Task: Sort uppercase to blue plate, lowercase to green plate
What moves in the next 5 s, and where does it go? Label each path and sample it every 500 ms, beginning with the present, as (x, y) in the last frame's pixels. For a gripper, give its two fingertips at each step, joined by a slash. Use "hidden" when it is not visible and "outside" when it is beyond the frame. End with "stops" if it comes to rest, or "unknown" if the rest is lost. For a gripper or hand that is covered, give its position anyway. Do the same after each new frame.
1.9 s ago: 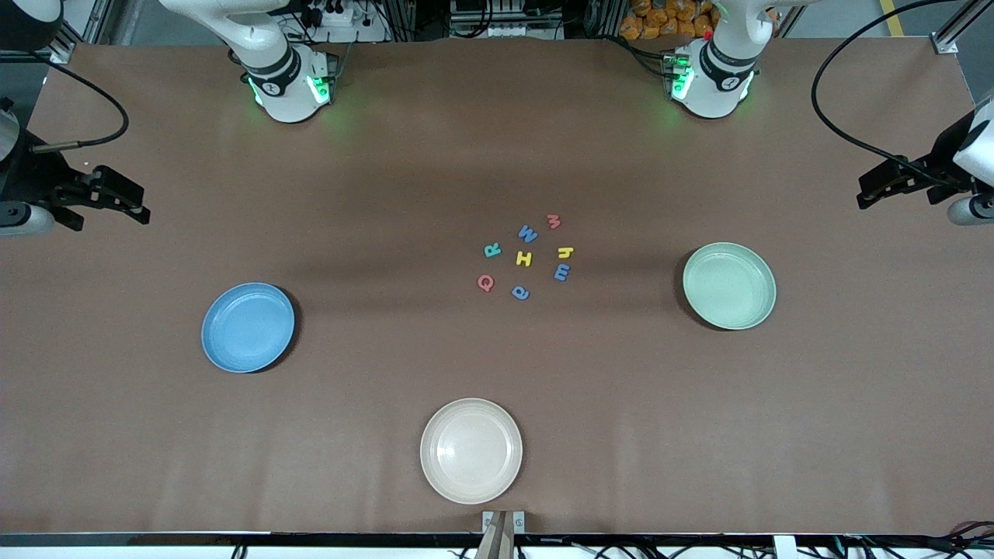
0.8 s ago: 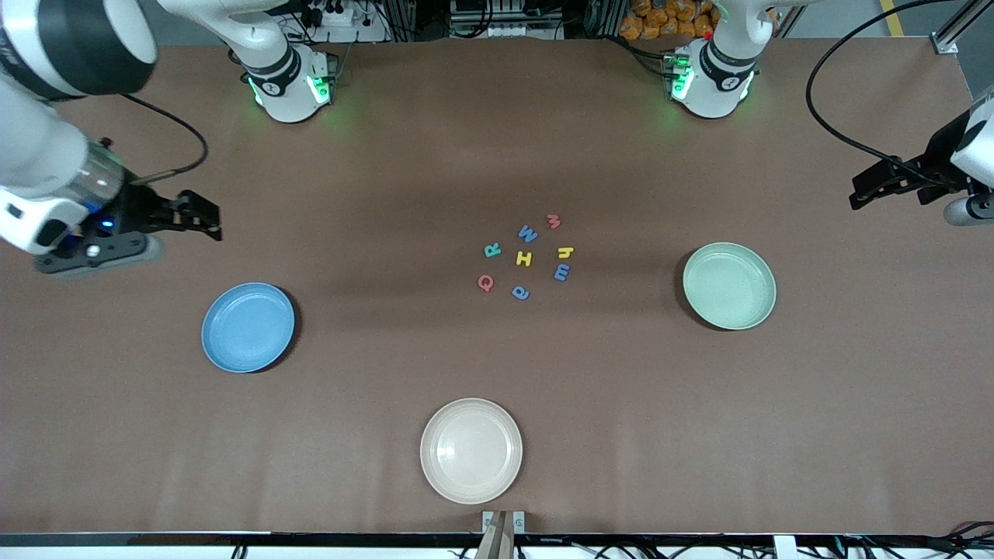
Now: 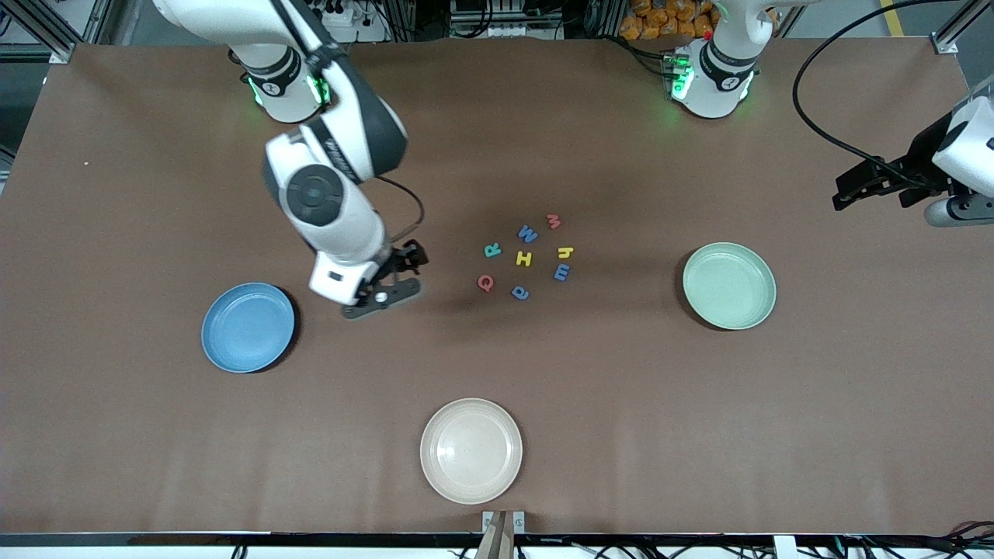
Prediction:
red letter Q: (486, 283) (486, 283) hidden hidden hidden hidden hidden hidden hidden (230, 335) (230, 335)
robot's left gripper: (838, 206)/(899, 202) (832, 205)/(892, 201) (825, 204)/(884, 196) (819, 211)/(873, 194) (803, 210)/(858, 195) (765, 209)/(816, 189) (735, 214)/(782, 190) (725, 214)/(772, 190) (695, 227)/(738, 202) (638, 240)/(676, 215) (592, 248)/(626, 220)
robot's right gripper: (365, 288)/(410, 270) (431, 281)/(471, 261) (461, 282)/(495, 266) (464, 284)/(496, 270) (470, 284)/(496, 273) (477, 286)/(491, 280) (445, 302)/(460, 298) (323, 306)/(340, 305) (230, 323)/(246, 324) (201, 324)/(240, 326) (179, 310)/(229, 308)

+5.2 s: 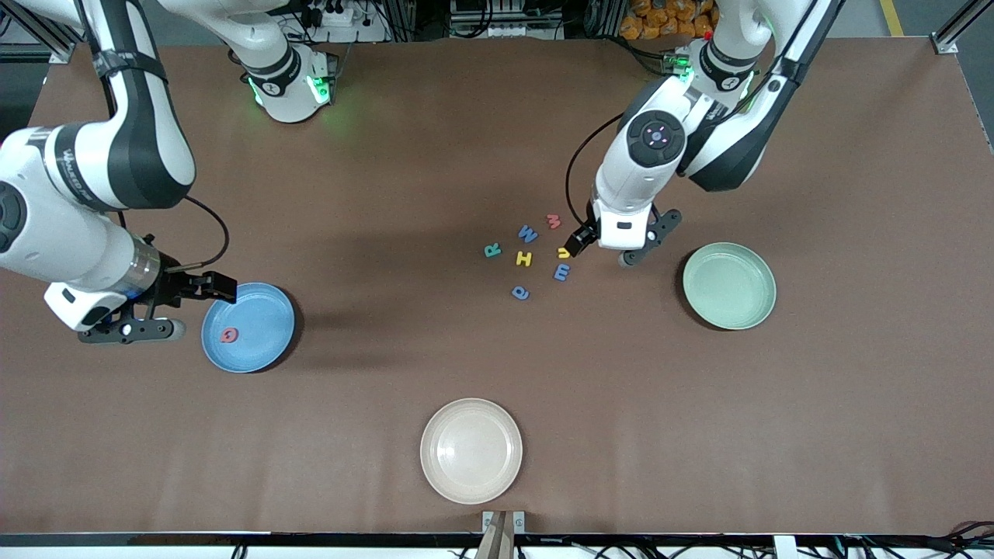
robot's left gripper: (578, 250)/(610, 221) (571, 255)/(597, 223) (560, 263)/(578, 227) (558, 256)/(574, 222) (558, 248)/(573, 215) (562, 248)/(575, 216) (570, 258)/(581, 227) (566, 257)/(578, 227) (563, 264)/(574, 234) stops
robot's right gripper: (180, 302)/(232, 298) (154, 283)/(210, 279) (111, 252)/(171, 250) (130, 252)/(189, 247) (220, 264)/(274, 252) (312, 280)/(357, 268) (391, 276)/(432, 267) (447, 256)/(483, 249) (473, 245)/(504, 239) (476, 250)/(504, 245) (477, 252)/(503, 247)

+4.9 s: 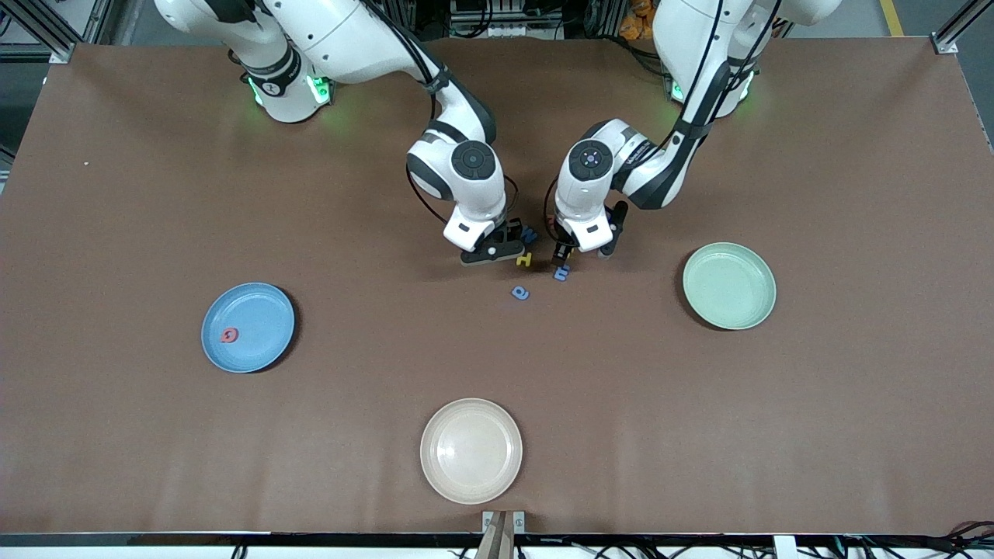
robot's left gripper: (560, 261)/(569, 235) (559, 262)/(568, 238) (558, 263)/(567, 238) (558, 262)/(567, 238) (558, 260)/(566, 241) (559, 257)/(564, 247) (563, 257)/(568, 248) (614, 264)/(621, 255) (712, 267)/(722, 261) (733, 271)/(743, 266) (721, 278)/(745, 266)
robot's right gripper: (477, 252)/(504, 247) (478, 253)/(500, 249) (478, 254)/(493, 251) (420, 271)/(437, 270) (324, 297)/(342, 296) (274, 310)/(293, 308) (250, 311)/(269, 309) (229, 314)/(254, 312) (201, 319)/(251, 316) (290, 298)/(338, 301) (417, 262)/(459, 259)

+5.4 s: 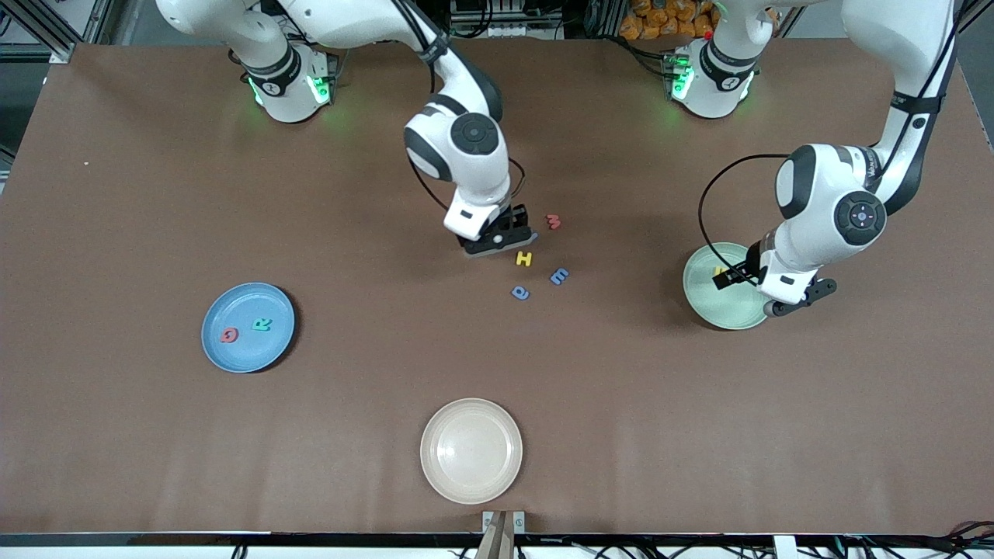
blue letter W: (528, 234) (528, 234) (528, 234) (528, 234) (528, 234) (528, 234) hidden hidden hidden hidden (252, 300)
robot's left gripper: (720, 284)/(750, 270) (694, 280)/(729, 268) (685, 278)/(722, 268) (687, 281)/(724, 271) (686, 282)/(722, 273) (685, 281)/(719, 273) (689, 281)/(719, 275) (688, 280)/(712, 275) (662, 270)/(688, 271) (606, 260)/(631, 270) (574, 265)/(595, 282)
robot's right gripper: (476, 247)/(510, 238) (509, 227)/(538, 215) (520, 229)/(544, 216) (518, 239)/(539, 223) (513, 242)/(531, 225) (513, 243)/(530, 226) (518, 240)/(530, 229) (512, 238)/(522, 229) (439, 221)/(455, 212) (282, 251)/(299, 246) (223, 283)/(239, 279)

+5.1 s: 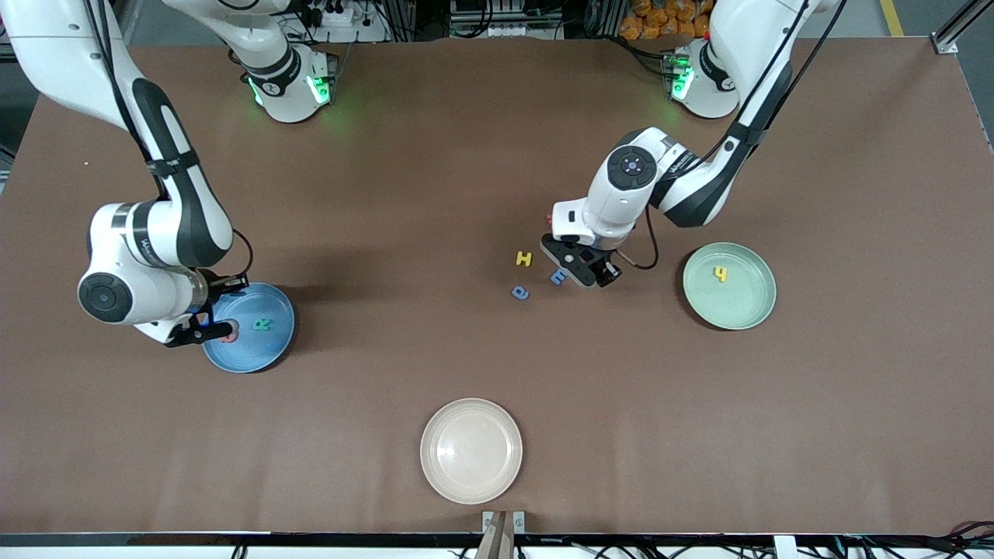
blue lowercase m: (559, 276) (559, 276) hidden hidden hidden hidden hidden hidden hidden (719, 300) hidden
robot's left gripper: (571, 265)/(590, 283) (558, 262)/(574, 279) (554, 262)/(570, 279) (553, 267)/(567, 284) (554, 273)/(563, 282) (561, 279)/(569, 288) (646, 294)/(654, 303) (730, 286)/(740, 294) (719, 279)/(737, 295) (721, 281)/(744, 295) (686, 275)/(711, 284)
robot's right gripper: (226, 285)/(241, 282) (218, 295)/(243, 289) (187, 298)/(233, 286) (99, 273)/(157, 265) (81, 260)/(143, 252) (86, 233)/(146, 224) (99, 219)/(161, 212) (183, 213)/(242, 209) (196, 213)/(255, 208) (262, 236)/(317, 232) (397, 247)/(446, 250)

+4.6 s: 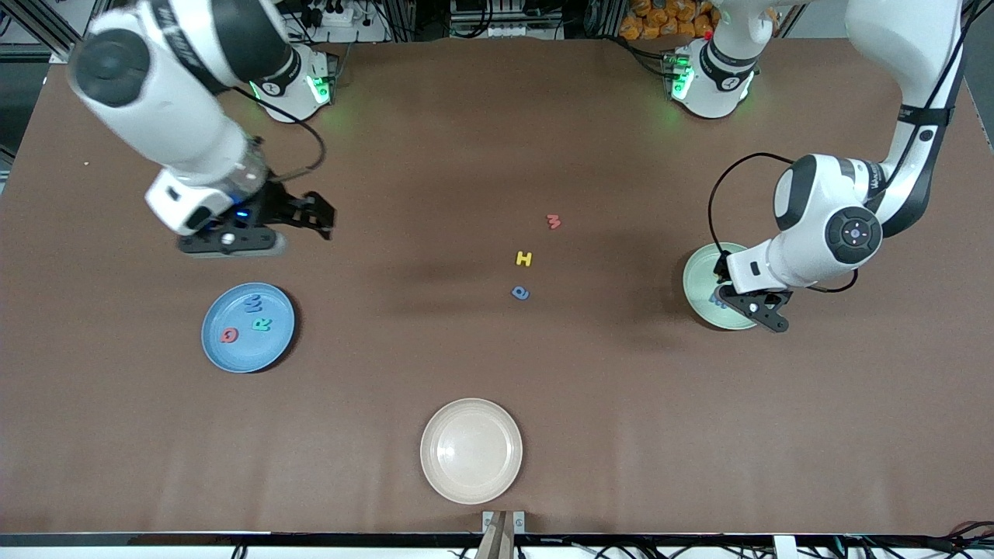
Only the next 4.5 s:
robot's left gripper: (720, 281)/(743, 294) (683, 275)/(708, 283) (676, 274)/(702, 280) (683, 275)/(715, 282) (704, 277)/(751, 286) (732, 285)/(783, 299) (730, 287)/(781, 291) (694, 282)/(736, 274) (628, 263)/(666, 252) (563, 225)/(600, 213)
robot's right gripper: (276, 238)/(330, 235) (408, 247)/(456, 250) (478, 242)/(521, 247) (502, 252)/(541, 255) (505, 260)/(540, 260) (506, 260)/(534, 260) (514, 262)/(528, 262) (467, 277)/(482, 278) (325, 293)/(342, 294) (238, 305)/(254, 304)

